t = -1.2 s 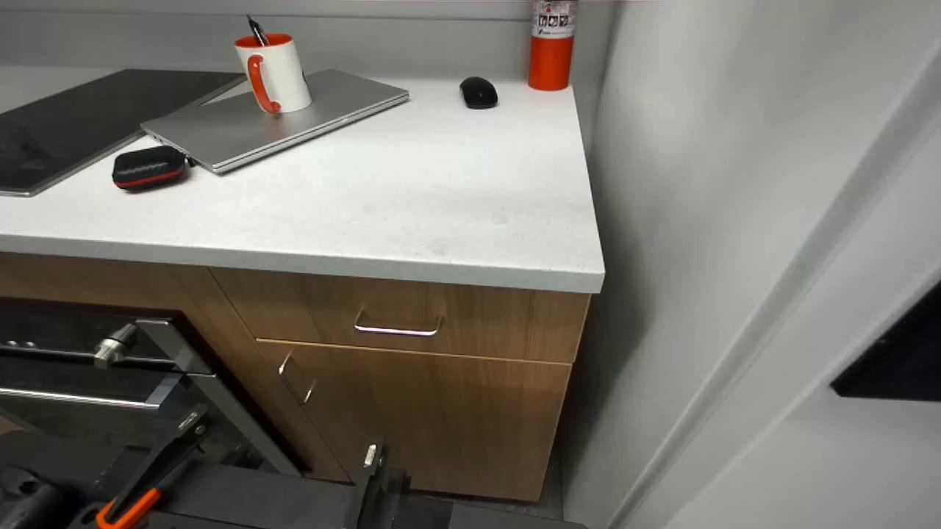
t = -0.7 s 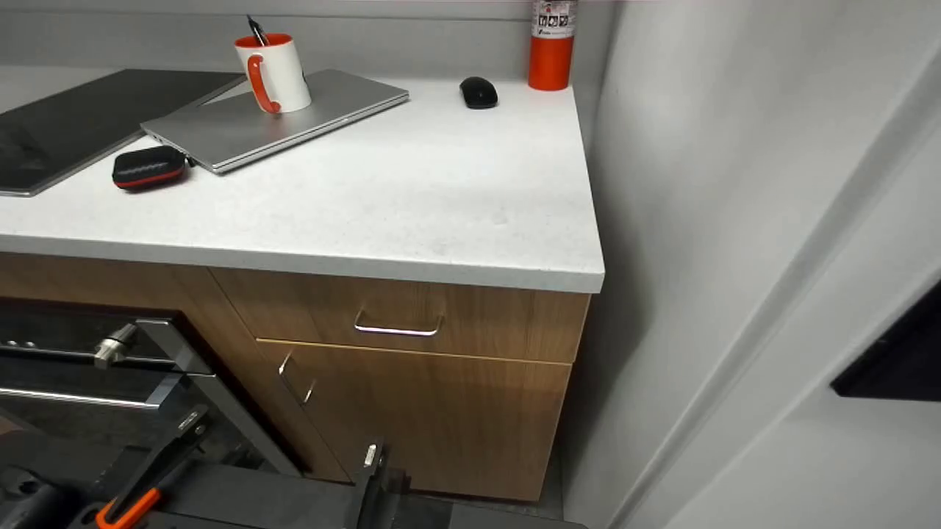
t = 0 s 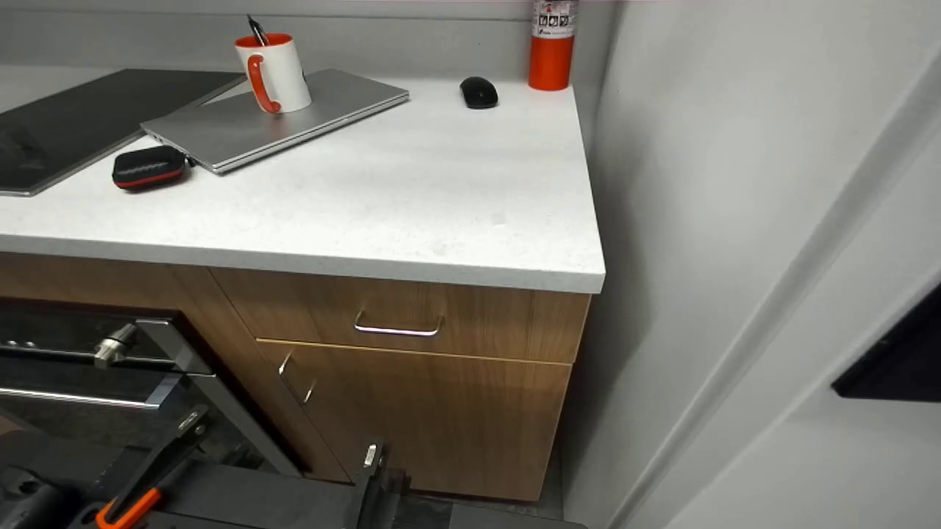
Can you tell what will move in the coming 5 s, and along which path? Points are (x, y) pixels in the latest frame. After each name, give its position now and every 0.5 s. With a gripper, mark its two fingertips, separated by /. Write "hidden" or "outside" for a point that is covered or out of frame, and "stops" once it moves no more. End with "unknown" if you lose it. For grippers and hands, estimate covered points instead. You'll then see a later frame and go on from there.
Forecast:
black pen: (272, 57) (272, 57) (272, 57) (272, 57) (272, 57) (272, 57) (272, 57) (272, 57) (272, 57) (269, 57) (257, 45)
robot gripper: outside outside outside outside outside outside outside (219, 22)/(286, 22) (218, 22)/(281, 22) (239, 29)/(267, 28) (250, 26)/(260, 26)

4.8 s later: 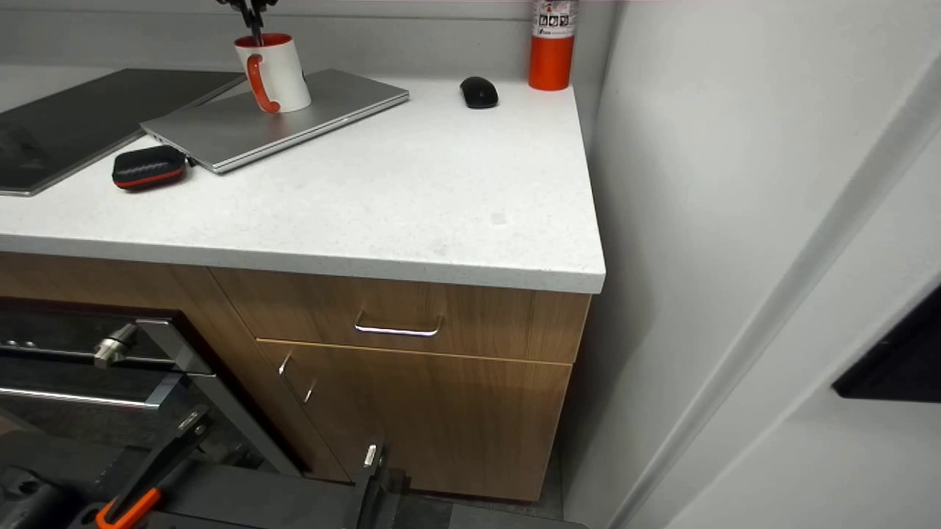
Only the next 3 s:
black pen: (265, 56) (247, 28) (243, 0) (309, 52) (353, 97) (365, 129) (377, 161)
robot gripper: (250, 26)/(260, 26) outside outside outside (342, 69)/(360, 67) (351, 96)/(384, 93) (361, 123)/(409, 120)

